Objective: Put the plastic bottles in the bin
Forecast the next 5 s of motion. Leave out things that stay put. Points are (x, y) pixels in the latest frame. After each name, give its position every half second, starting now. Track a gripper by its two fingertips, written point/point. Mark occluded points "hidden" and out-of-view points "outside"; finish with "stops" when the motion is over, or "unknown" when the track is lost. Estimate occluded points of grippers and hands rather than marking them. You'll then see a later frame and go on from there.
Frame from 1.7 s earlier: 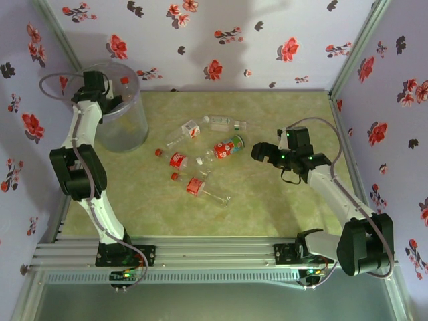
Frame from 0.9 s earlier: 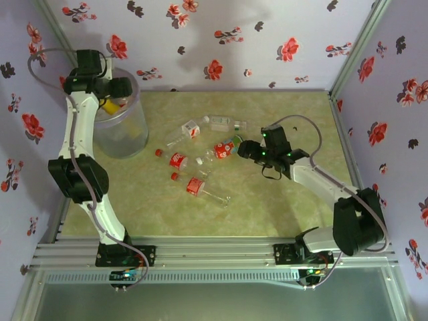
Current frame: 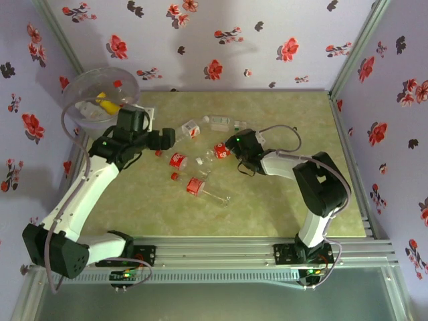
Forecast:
bottle with red and green label: (223, 150) (222, 149) (230, 146) (241, 143) (242, 145) (239, 147) (219, 131) (166, 92) (117, 62) (91, 72) (100, 91)
cola bottle with red cap: (201, 189) (201, 189) (198, 195) (195, 201) (193, 205) (194, 202) (196, 199) (196, 199) (195, 200) (193, 205) (194, 204)
robot's left gripper: (146, 133)/(170, 134) (151, 133)/(175, 134) (158, 137)/(181, 138) (186, 135)/(207, 138) (224, 150)/(238, 153) (234, 152)/(242, 153) (233, 149)/(239, 149) (204, 107)/(211, 108) (105, 70)/(114, 66) (92, 86)/(101, 80) (106, 99)/(114, 94)
robot's right gripper: (232, 143)/(244, 155) (227, 137)/(238, 149) (230, 137)/(239, 146) (249, 126)/(257, 133) (242, 129)/(249, 133) (236, 131)/(243, 134) (236, 128)/(251, 135) (259, 122)/(274, 130) (257, 138)/(273, 147) (258, 140)/(274, 149) (258, 142)/(274, 150)

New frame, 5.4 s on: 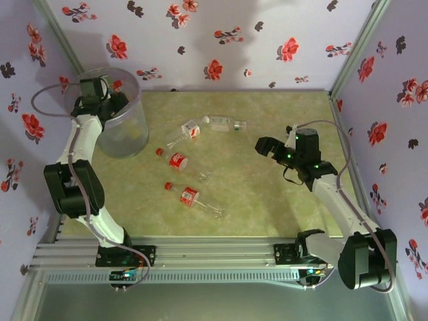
bottle with red and green label: (108, 100) (110, 100) (112, 99) (120, 100) (127, 104) stops
cola bottle with red cap: (195, 200) (198, 196) (196, 199) (193, 204) (195, 200) (196, 198) (201, 186) (207, 171) (213, 156) (222, 143) (219, 143)
yellow bottle: (116, 115) (116, 115) (118, 119) (124, 127) stops
robot's left gripper: (115, 106)/(124, 101) (116, 107)/(126, 101) (111, 108)/(131, 97) (103, 104)/(125, 94) (95, 96)/(119, 87) (83, 91)/(109, 80) (100, 119)/(124, 109) (113, 125)/(136, 115) (143, 122)/(164, 115) (199, 131)/(214, 125) (217, 134)/(226, 130)
robot's right gripper: (258, 144)/(275, 152) (259, 144)/(276, 152) (259, 145)/(277, 153) (239, 164)/(259, 160) (211, 215)/(225, 198) (205, 212)/(219, 194) (206, 210)/(216, 197) (207, 206)/(215, 196) (218, 175)/(227, 168) (222, 160)/(231, 157) (219, 161)/(226, 159)

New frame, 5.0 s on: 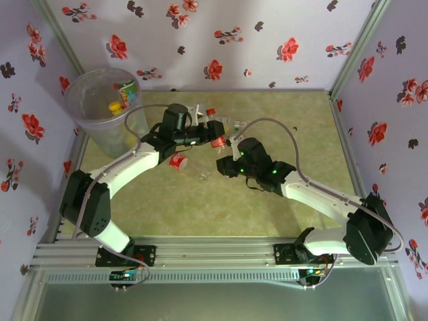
cola bottle with red cap: (219, 143) (220, 142) (218, 133) (177, 90) (115, 64) (69, 67) (80, 90) (86, 98) (91, 98) (96, 94) (103, 94)
robot's left gripper: (217, 134)/(226, 130) (218, 134)/(226, 130) (216, 128)/(224, 125) (184, 72)/(195, 71) (92, 54)/(105, 48) (51, 57)/(66, 50) (72, 85)/(85, 79) (77, 88)/(90, 83) (82, 88)/(95, 83) (78, 91)/(101, 85) (76, 79)/(94, 76)
robot's right gripper: (219, 161)/(226, 159) (214, 162)/(232, 156) (229, 148)/(250, 145) (240, 148)/(261, 148) (239, 151)/(260, 150) (238, 155)/(259, 155) stops

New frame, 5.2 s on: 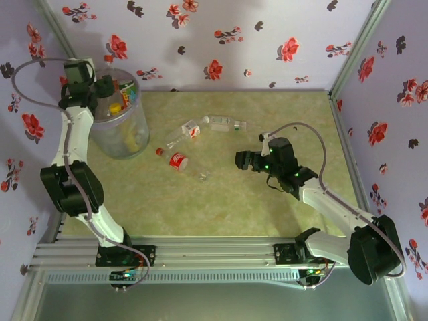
bottle with red and green label: (128, 105) (128, 108) (128, 109) (128, 109) (128, 109) (128, 109) (128, 109) (129, 110) (132, 117) stops
cola bottle with red cap: (106, 94) (107, 92) (107, 92) (106, 92) (106, 90) (104, 87) (100, 84) (109, 101) (112, 116) stops
robot's left gripper: (85, 85)/(106, 81) (98, 94)/(111, 92) (100, 93)/(109, 92) (87, 79)/(110, 75) (98, 79)/(121, 78) (105, 74)/(117, 74) (87, 65)/(101, 62) (100, 83)/(111, 78) (106, 106)/(116, 100) (103, 110)/(118, 102) (93, 95)/(116, 84)

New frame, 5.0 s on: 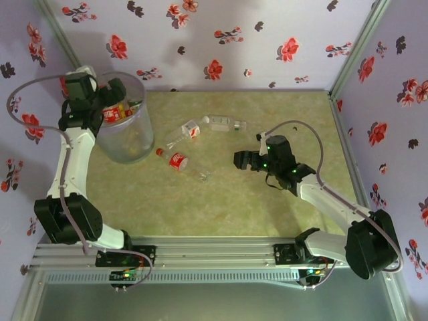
cola bottle with red cap: (184, 165) (184, 165) (184, 165) (184, 165) (191, 164) (198, 147) (205, 130) (212, 112) (155, 76) (62, 60) (67, 78)
robot's left gripper: (93, 95)/(116, 85) (100, 91)/(116, 84) (93, 94)/(115, 86) (108, 110)/(130, 101) (132, 112)/(152, 105) (175, 109)/(195, 104) (202, 111)/(215, 106) (203, 105)/(212, 101) (148, 66)/(157, 61) (38, 57)/(48, 47) (54, 72)/(64, 64)
robot's right gripper: (237, 155)/(258, 155) (239, 149)/(261, 149) (219, 149)/(238, 141) (194, 176)/(208, 162) (205, 177)/(213, 169) (226, 155)/(237, 150) (218, 143)/(229, 138) (212, 143)/(229, 135) (235, 130)/(256, 125) (239, 143)/(260, 140) (240, 146)/(261, 142)

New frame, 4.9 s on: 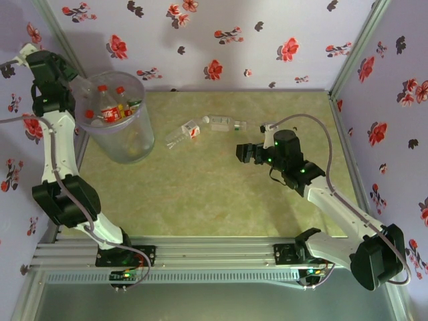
cola bottle with red cap: (112, 118) (115, 117) (119, 116) stops
cola bottle with red cap: (62, 73) (81, 90) (94, 98) (99, 103) (101, 106) stops
clear bottle with pale label: (226, 124) (226, 124) (226, 124) (226, 124) (226, 124) (226, 124) (226, 124) (225, 124) (225, 126) (230, 126) (210, 138)
robot's left gripper: (48, 70)/(57, 61) (80, 83)/(89, 77) (94, 90)/(103, 85) (90, 96)/(111, 86) (78, 84)/(104, 73) (101, 103)/(128, 94) (140, 136)/(161, 126) (147, 143)/(165, 132) (148, 143)/(166, 131) (157, 137)/(172, 125) (188, 139)/(202, 127)
robot's right gripper: (240, 146)/(261, 142) (241, 146)/(262, 143) (241, 146)/(263, 143) (241, 146)/(262, 144) (244, 140)/(265, 136) (237, 128)/(254, 116) (232, 126)/(244, 112) (230, 137)/(238, 125) (231, 138)/(235, 132) (234, 140)/(239, 134) (209, 152)/(214, 147)

